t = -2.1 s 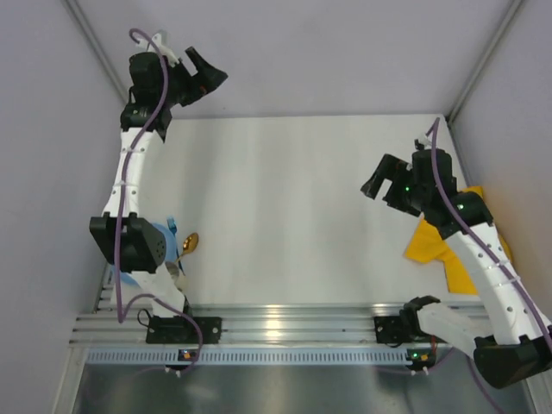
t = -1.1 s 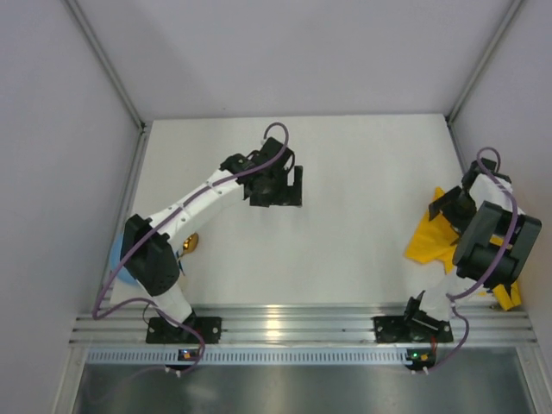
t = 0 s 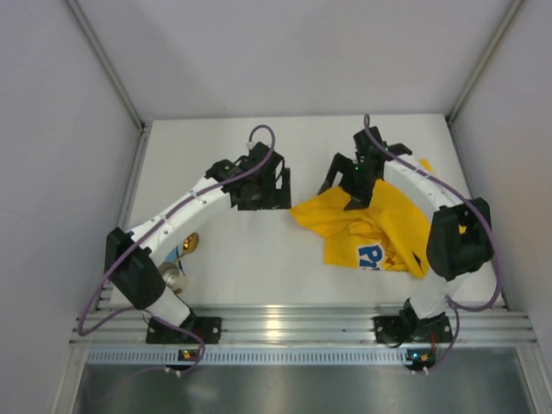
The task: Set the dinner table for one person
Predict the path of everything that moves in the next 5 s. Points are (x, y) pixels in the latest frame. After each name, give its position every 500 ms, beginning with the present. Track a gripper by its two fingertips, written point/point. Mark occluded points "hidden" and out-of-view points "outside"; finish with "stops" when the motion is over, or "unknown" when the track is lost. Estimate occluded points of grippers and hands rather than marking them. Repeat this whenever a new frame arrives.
yellow printed placemat: (381, 221) (375, 222) (383, 219) (381, 219) (377, 220) (334, 218) (321, 226) stops
robot's left gripper: (257, 208)/(287, 207) (291, 213)/(319, 220) (288, 264)/(314, 275) (313, 262)/(336, 271) (318, 263)/(318, 263) (245, 247)/(245, 247) (234, 259)/(234, 259) (198, 237)/(229, 231) (181, 238)/(207, 238) (188, 239)/(206, 241) (190, 238)/(192, 239)
robot's right gripper: (321, 193)/(345, 208) (347, 182)/(367, 201) (386, 192)/(404, 215) (388, 197)/(407, 220) (388, 202)/(408, 225) (381, 201)/(402, 222) (357, 213)/(379, 230) (336, 193)/(360, 206) (334, 212)/(360, 222) (342, 223)/(368, 232) (345, 229)/(373, 237)

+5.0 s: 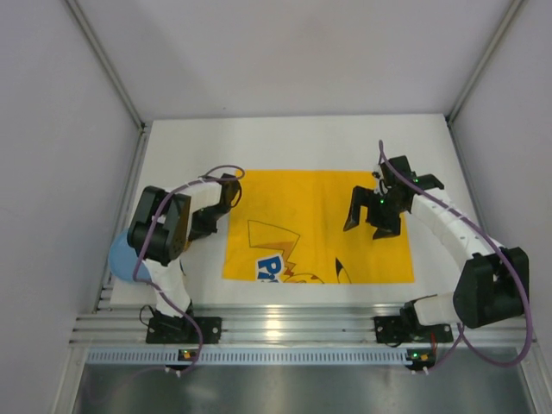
blue plate: (142, 254) (139, 251) (139, 251) (139, 251) (139, 251) (139, 251) (139, 251) (139, 251) (140, 250) (144, 246) (156, 241)
gold spoon: (178, 256) (203, 231) (258, 198) (314, 184) (338, 195) (355, 208) (363, 225) (366, 230) stops
blue fork: (177, 246) (177, 248) hidden (178, 249) (178, 249) (178, 249) (178, 249) (178, 249) (178, 249) (179, 248) (192, 243)
robot's left gripper: (190, 239)/(191, 239) (213, 209)/(213, 209) (264, 164)/(264, 164) (307, 151)/(307, 151) (331, 162)/(331, 161) (283, 199)/(303, 185) (217, 223)/(245, 216) (187, 226)/(216, 221) (149, 240)/(172, 235) (160, 251)/(173, 247) (179, 246)/(180, 245)
robot's right gripper: (345, 229)/(373, 237) (347, 224)/(375, 232) (330, 199)/(353, 207) (318, 198)/(338, 206) (319, 205)/(319, 205) (348, 220)/(348, 220) (361, 231)/(367, 231) (362, 224)/(381, 223) (359, 214)/(379, 215) (363, 216)/(383, 217) (366, 216)/(386, 216)

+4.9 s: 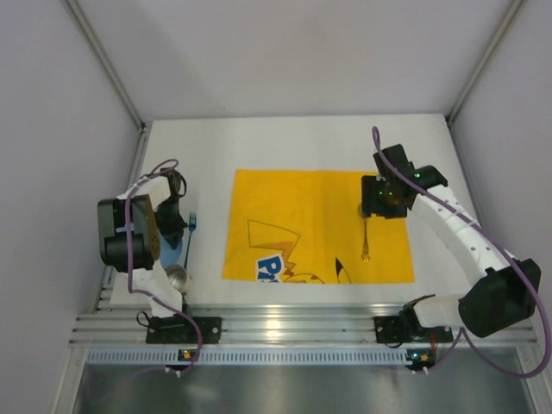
blue plate: (150, 244) (197, 224) (201, 213) (201, 214) (201, 207) (229, 195) (297, 222) (305, 227) stops
blue fork: (189, 242) (210, 248) (211, 247) (211, 247) (211, 247) (211, 247) (211, 247) (211, 247) (211, 247) (211, 247) (215, 235)
robot's left gripper: (175, 248)/(176, 247) (216, 212)/(216, 212) (199, 194)/(218, 189) (223, 209)/(239, 209) (223, 209)/(223, 209) (266, 184)/(266, 184) (327, 235)/(327, 235) (323, 237)/(347, 245) (221, 223)/(245, 223) (204, 248)/(223, 247) (217, 245)/(217, 245)
robot's right gripper: (365, 215)/(386, 216) (368, 215)/(388, 216) (372, 228)/(392, 229) (368, 224)/(388, 225) (371, 225)/(391, 226) (367, 212)/(400, 214) (375, 215)/(410, 219) (382, 212)/(417, 218) (375, 206)/(409, 212) (367, 202)/(400, 207) (370, 200)/(403, 205)

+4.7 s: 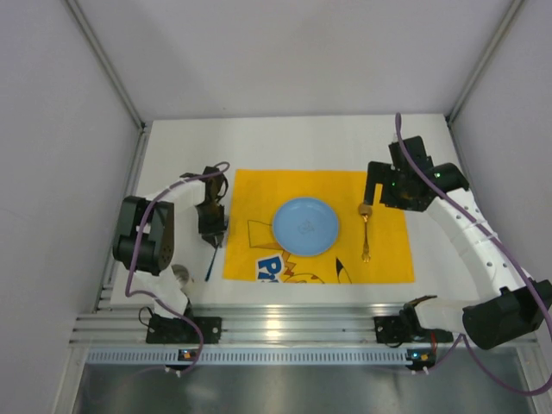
blue fork: (216, 248) (214, 223) (246, 223) (255, 224) stops
metal cup: (177, 280) (177, 280) (177, 280) (177, 280) (177, 280) (177, 280) (177, 280) (176, 278) (199, 227) (252, 182) (295, 159)
robot's left gripper: (216, 246)/(220, 246) (212, 230)/(212, 230) (253, 217)/(253, 217) (234, 220)/(253, 220) (176, 248)/(196, 239) (170, 242)/(189, 227) (179, 275)/(196, 258) (186, 274)/(190, 270) (202, 223)/(202, 223) (255, 176)/(255, 176) (299, 143)/(299, 143)
robot's right gripper: (367, 201)/(401, 206) (370, 197)/(404, 201) (371, 196)/(405, 201) (375, 213)/(409, 218) (369, 225)/(401, 230) (360, 222)/(391, 225) (356, 219)/(387, 221) (356, 215)/(386, 217) (343, 203)/(372, 205) (315, 186)/(342, 189) (314, 165)/(345, 167)

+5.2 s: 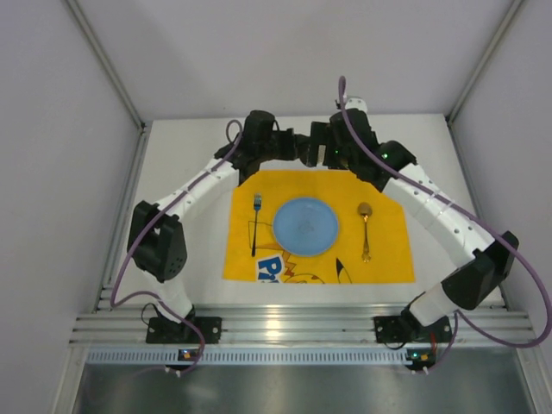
metal cup: (312, 151) (320, 150) hidden hidden (373, 162) (363, 173) (368, 179) stops
robot's left gripper: (313, 139)/(313, 139) (324, 141)/(324, 141) (335, 153)/(336, 129) (337, 169)/(344, 136) (264, 149)/(271, 115) (209, 195)/(235, 177) (196, 201)/(225, 185) (192, 187)/(222, 173) (197, 179)/(226, 167) (200, 196)/(230, 200) (195, 209)/(225, 211)
robot's right gripper: (309, 155)/(341, 156) (325, 155)/(342, 155) (342, 153)/(343, 153) (348, 151)/(349, 151) (398, 162)/(399, 162) (373, 179)/(373, 180) (376, 186)/(382, 188) (371, 154)/(398, 164) (373, 168)/(399, 174) (367, 223)/(389, 223) (368, 224)/(390, 224)

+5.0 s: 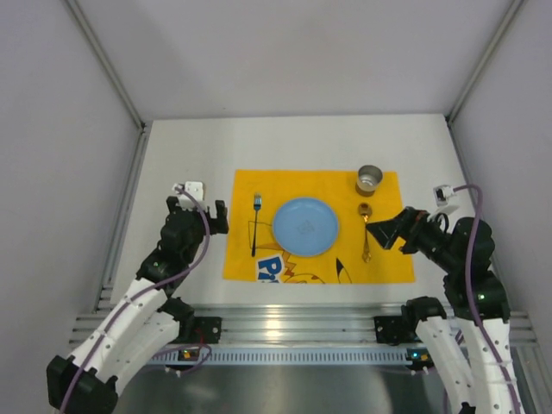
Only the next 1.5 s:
robot's left gripper: (195, 206)/(226, 209) (187, 221)/(215, 221) (179, 207)/(206, 204) (184, 203)/(210, 201)
robot's right gripper: (368, 223)/(390, 224) (367, 234)/(389, 232) (367, 240)/(390, 238) (371, 246)/(398, 249)

